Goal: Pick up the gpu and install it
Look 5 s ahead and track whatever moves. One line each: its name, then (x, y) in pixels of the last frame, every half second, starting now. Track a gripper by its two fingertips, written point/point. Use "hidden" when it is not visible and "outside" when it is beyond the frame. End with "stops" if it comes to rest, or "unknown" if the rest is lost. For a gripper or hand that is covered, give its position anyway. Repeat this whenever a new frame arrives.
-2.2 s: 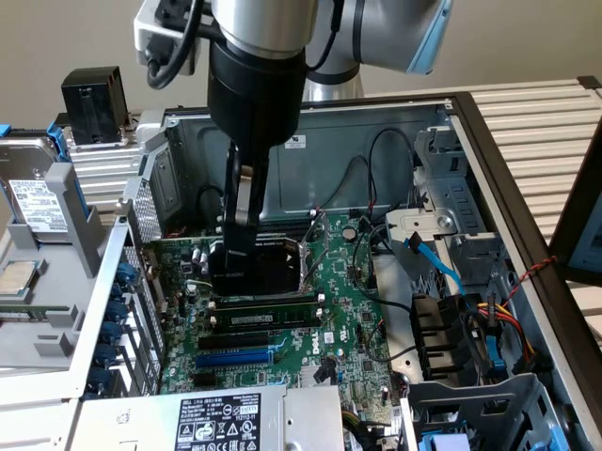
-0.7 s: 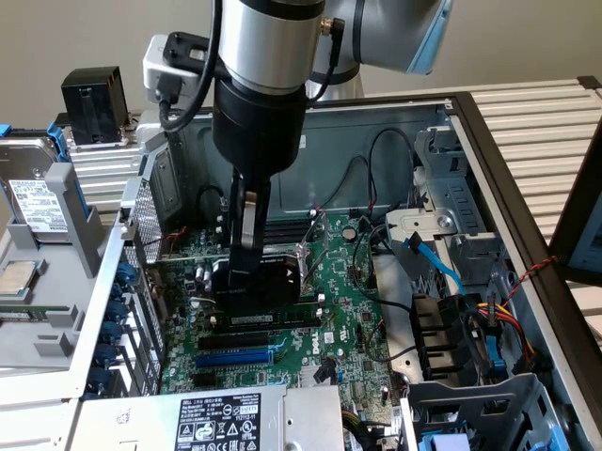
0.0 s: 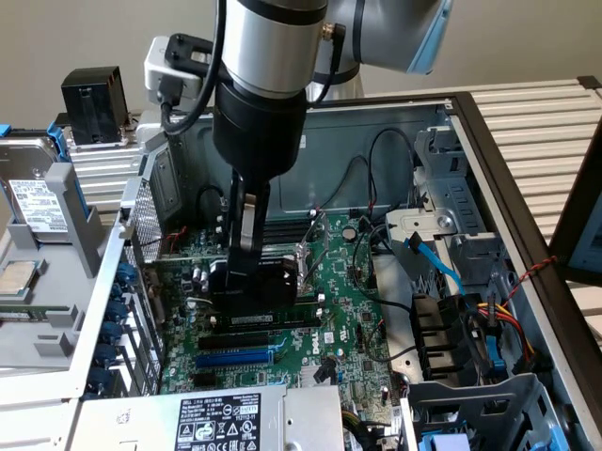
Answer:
graphics card with black heatsink: (224, 286) (223, 287) (223, 290) (223, 293) (223, 296) (223, 299) (223, 303) (222, 308) (221, 313) (220, 319) (220, 321)
black two-finger gripper: (235, 291)/(237, 274) (235, 294)/(237, 277) (235, 296)/(237, 279) (236, 299)/(238, 282) (236, 302)/(238, 285) (237, 305)/(239, 288) (237, 310)/(239, 293) (238, 315)/(240, 298) (237, 319)/(238, 303) (235, 325)/(237, 308) (235, 327)/(237, 310)

